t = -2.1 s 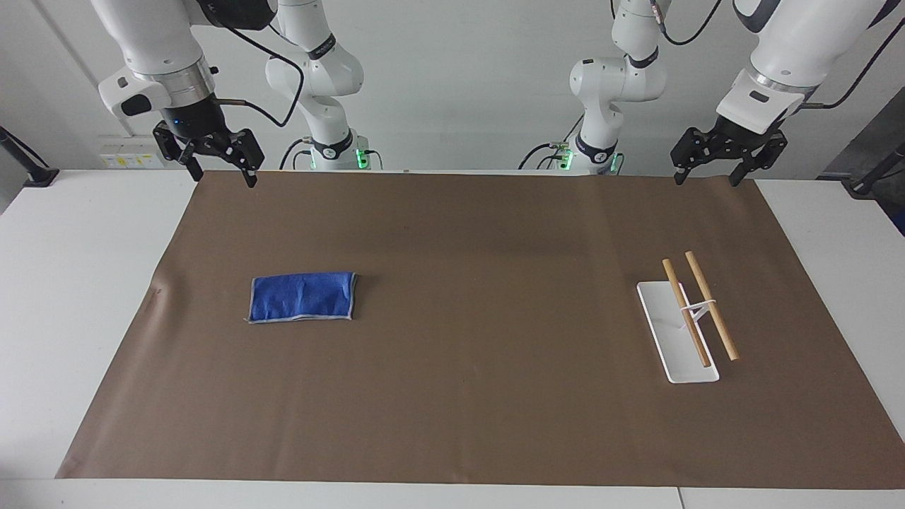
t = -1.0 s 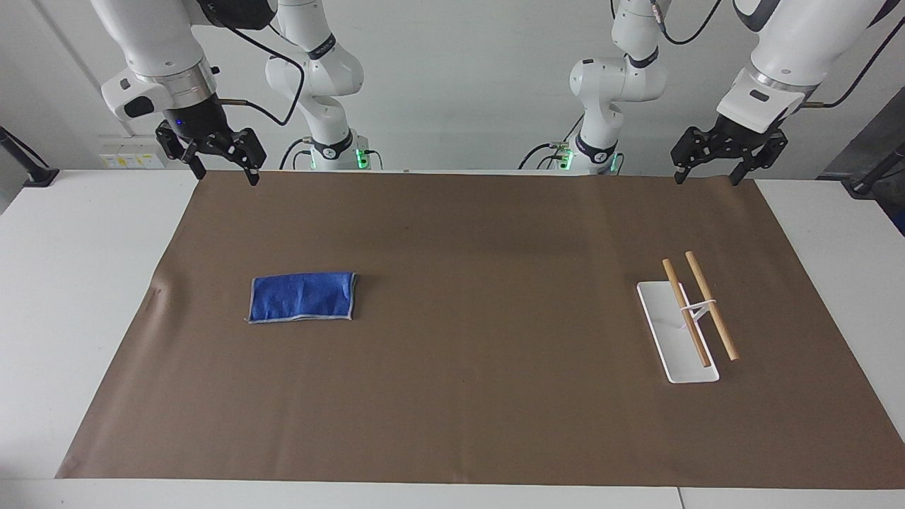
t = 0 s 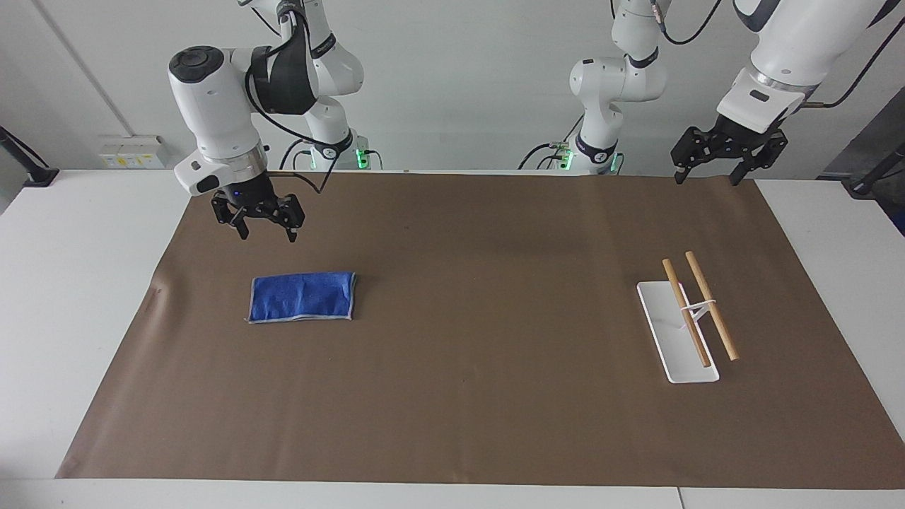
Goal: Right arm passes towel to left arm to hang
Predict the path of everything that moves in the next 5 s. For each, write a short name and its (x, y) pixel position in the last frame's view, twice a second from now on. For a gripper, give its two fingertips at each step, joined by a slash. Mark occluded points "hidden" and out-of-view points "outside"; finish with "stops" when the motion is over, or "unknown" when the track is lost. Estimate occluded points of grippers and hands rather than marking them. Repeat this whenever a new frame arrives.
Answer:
blue towel: (303, 297) (303, 297) (303, 297) (303, 297) (303, 297) (303, 299) (314, 303) (349, 296) (406, 273) (470, 245) (510, 225)
robot's left gripper: (681, 180)/(732, 181) (681, 180)/(732, 181) (681, 180)/(732, 181) (681, 180)/(732, 181) (681, 180)/(732, 181) (681, 180)/(732, 181) (681, 180)/(732, 181) (681, 180)/(732, 181) (681, 180)/(732, 181) (651, 196)/(697, 198) (569, 205)/(597, 201)
robot's right gripper: (248, 237)/(292, 239) (249, 238)/(293, 241) (261, 268)/(303, 270) (276, 301)/(315, 302) (282, 308)/(320, 308) (292, 310)/(312, 310) (313, 308)/(315, 308) (334, 295)/(336, 294) (397, 275)/(399, 275) (456, 249)/(456, 248) (498, 231)/(498, 230)

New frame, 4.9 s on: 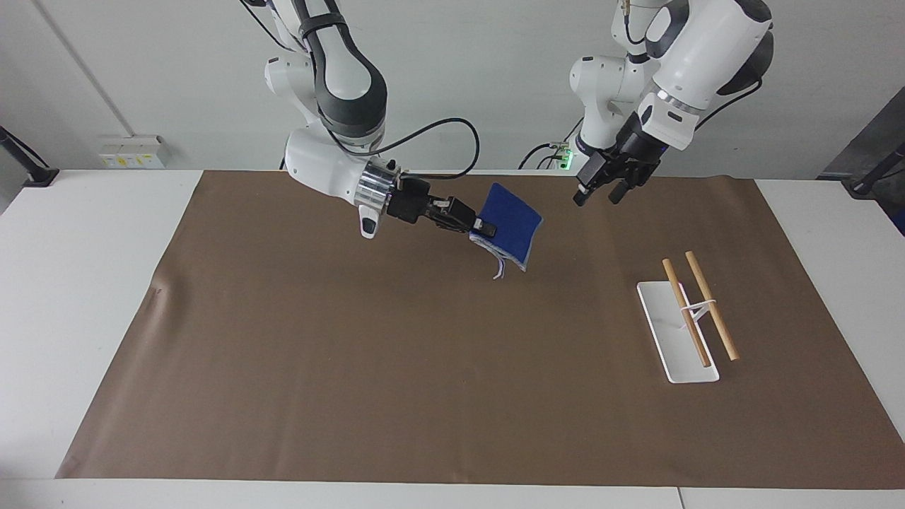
blue towel: (508, 226) (513, 223) (514, 224) (515, 226) (530, 236) (587, 264) (657, 290) (691, 315) (708, 317) (704, 321) (694, 322)
robot's left gripper: (578, 204)/(610, 202) (541, 217)/(553, 208) (538, 230)/(531, 218) (532, 228)/(532, 228) (539, 230)/(539, 230) (603, 253)/(603, 253) (687, 278)/(686, 278) (724, 309)/(723, 309) (773, 305)/(765, 304) (802, 301)/(752, 293) (837, 294)/(787, 288)
robot's right gripper: (494, 232)/(494, 232) (500, 230)/(500, 230) (500, 230)/(500, 230) (499, 230)/(500, 230) (494, 235)/(498, 233) (438, 264)/(467, 253) (357, 278)/(400, 274) (294, 239)/(340, 241) (230, 195)/(278, 199) (204, 183)/(253, 189) (184, 180)/(231, 187)

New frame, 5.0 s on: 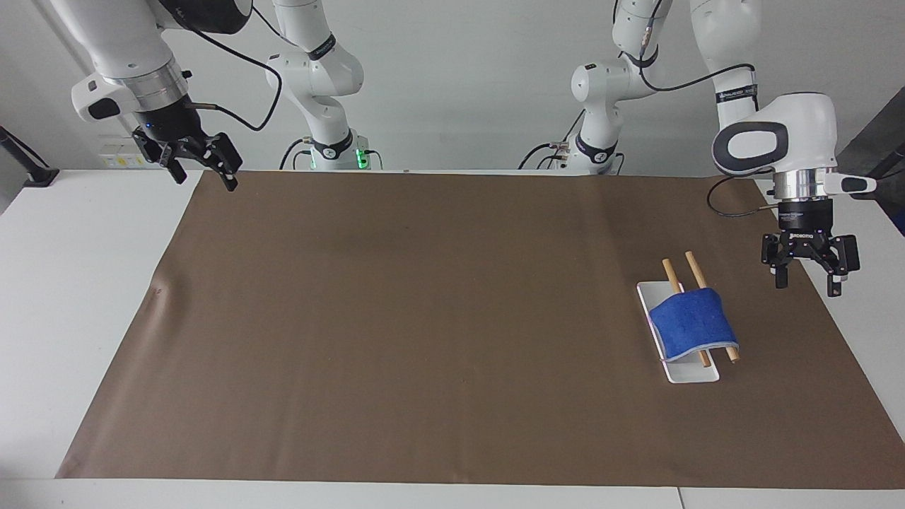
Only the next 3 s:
robot's left gripper: (840, 294)/(790, 288) (800, 299)/(777, 295) (748, 286)/(762, 293) (716, 259)/(767, 261) (688, 219)/(742, 222) (685, 172)/(738, 176) (679, 174)/(731, 178)
robot's right gripper: (184, 180)/(231, 187) (191, 180)/(239, 186) (192, 170)/(242, 175) (200, 172)/(250, 178) stops

